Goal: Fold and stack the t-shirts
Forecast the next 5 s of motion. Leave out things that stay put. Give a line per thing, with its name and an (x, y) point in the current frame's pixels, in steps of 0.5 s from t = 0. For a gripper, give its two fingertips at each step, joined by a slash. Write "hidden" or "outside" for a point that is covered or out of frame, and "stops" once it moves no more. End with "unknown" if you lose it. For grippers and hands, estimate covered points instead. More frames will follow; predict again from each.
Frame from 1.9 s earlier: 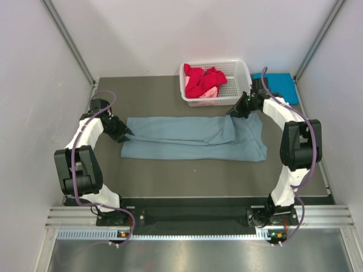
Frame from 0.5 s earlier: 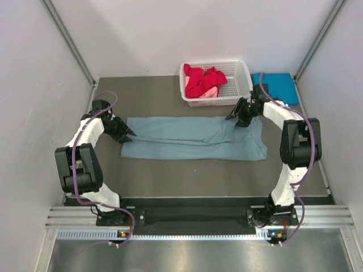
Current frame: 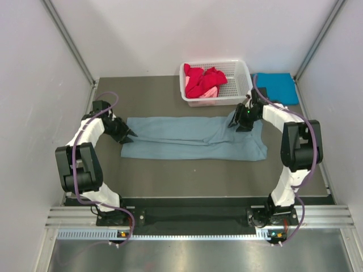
robot's left gripper: (133, 140)/(137, 136) (134, 142)/(137, 138) (133, 142)/(137, 138) (133, 142)/(137, 138) (134, 142)/(137, 138) (134, 145)/(138, 141) stops
robot's right gripper: (228, 127)/(236, 131) (229, 139)/(234, 142) (228, 138)/(233, 141) (228, 140)/(233, 142) (224, 134)/(224, 134) (224, 138)/(224, 138) (225, 145)/(229, 149) (239, 127)/(244, 129) (238, 119)/(250, 121) (234, 118)/(244, 119) (236, 119)/(243, 120)

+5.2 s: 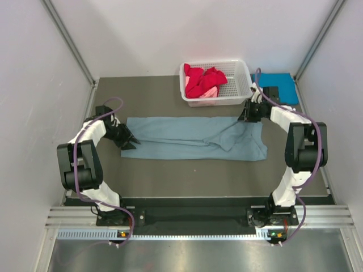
robot's left gripper: (136, 147)/(140, 143) (136, 148)/(140, 144) (136, 148)/(140, 144) (136, 149)/(140, 144) (140, 146)/(143, 142) (138, 142)/(141, 137) (139, 135)/(142, 131) (139, 136)/(141, 131) (133, 130)/(136, 126) (134, 114)/(142, 108) (121, 118)/(131, 116)
robot's right gripper: (239, 120)/(240, 121) (246, 126)/(246, 126) (252, 126)/(257, 128) (229, 121)/(235, 122) (218, 139)/(218, 139) (217, 143)/(218, 143) (216, 135)/(218, 136) (221, 137)/(222, 138) (222, 140)/(223, 141) (229, 138)/(237, 140) (231, 141)/(240, 144)

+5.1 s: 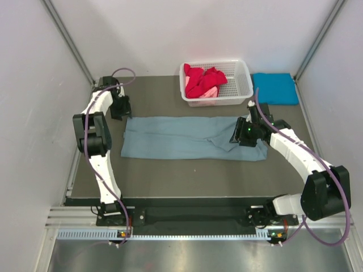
grey-blue t-shirt: (195, 138) (195, 138) (170, 142) (164, 145) (159, 147) stops
robot's left gripper: (122, 120)/(131, 118) (128, 121)/(128, 121) (103, 140)/(103, 140) (94, 147)/(94, 147) (84, 157)/(93, 146) (128, 118)/(144, 113) (172, 113)/(181, 117) (178, 118)/(184, 121) (177, 119)/(183, 123) (177, 115)/(183, 120) (181, 120)/(181, 120)
robot's right gripper: (231, 141)/(240, 144) (231, 142)/(239, 144) (228, 143)/(236, 146) (223, 138)/(232, 144) (219, 141)/(230, 145) (220, 139)/(232, 141) (228, 145)/(240, 147) stops

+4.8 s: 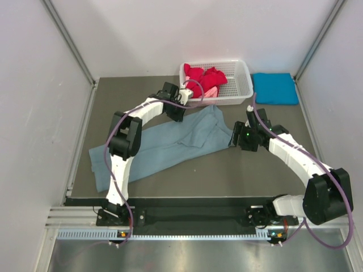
grey-blue t-shirt: (160, 147) (156, 147) (138, 144) (129, 137) stops
robot's left gripper: (180, 120)/(182, 121) (174, 123)/(174, 123) (140, 119)/(140, 119) (134, 103)/(134, 103) (126, 107)/(135, 105) (125, 113)/(135, 109) (124, 127)/(134, 122) (120, 126)/(131, 121) (116, 126)/(126, 120) (115, 130)/(125, 124) (113, 128)/(124, 122)
robot's right gripper: (230, 145)/(242, 148) (229, 145)/(241, 148) (224, 143)/(235, 146) (203, 128)/(214, 130) (173, 122)/(182, 124) (162, 117)/(169, 119) (162, 102)/(170, 104) (147, 110)/(160, 110) (132, 156)/(144, 157) (122, 173)/(130, 175) (118, 173)/(123, 175)

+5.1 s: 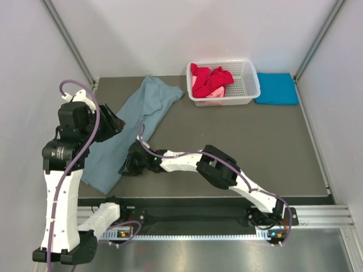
grey-blue t-shirt: (127, 135) (137, 138) (160, 146) (170, 148) (170, 148) (170, 148) (169, 147) (168, 145) stops
robot's left gripper: (113, 128)/(124, 122) (113, 130)/(124, 124) (120, 131)/(130, 126) (131, 138)/(141, 132) (136, 125)/(147, 119) (140, 116)/(148, 113) (146, 110)/(154, 107) (144, 99)/(152, 94) (137, 103)/(146, 98) (132, 143)/(142, 138) (139, 174)/(146, 167)
robot's right gripper: (119, 173)/(122, 174) (144, 170)/(144, 170) (188, 175)/(189, 175) (203, 177)/(208, 176) (181, 130)/(190, 127) (171, 112)/(179, 108) (169, 115)/(177, 112) (170, 97)/(177, 97) (165, 93)/(173, 93) (180, 141)/(191, 138) (199, 189)/(206, 189)

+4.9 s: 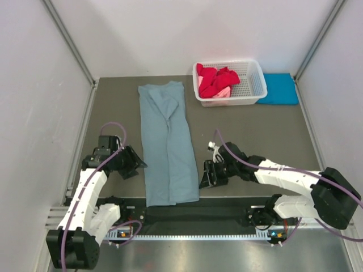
grey-blue t-shirt: (167, 144) (167, 144) (167, 144) (167, 144) (167, 144) (167, 144) (168, 144) (168, 144) (167, 134) (166, 125) (166, 122)
robot's left gripper: (138, 172)/(146, 166) (139, 177)/(147, 169) (138, 182)/(145, 176) (137, 190)/(147, 184) (141, 198)/(148, 194) (145, 203)/(152, 198) (149, 202)/(152, 200) (152, 199)/(152, 199) (155, 175)/(155, 175) (148, 148)/(148, 148) (149, 127)/(149, 127)
robot's right gripper: (199, 187)/(207, 186) (194, 191)/(201, 191) (195, 197)/(201, 197) (197, 196)/(198, 196) (196, 194)/(197, 194) (197, 194)/(197, 194) (199, 195)/(199, 195) (197, 193)/(197, 193) (193, 171)/(193, 171) (189, 136)/(189, 136) (185, 121)/(185, 121)

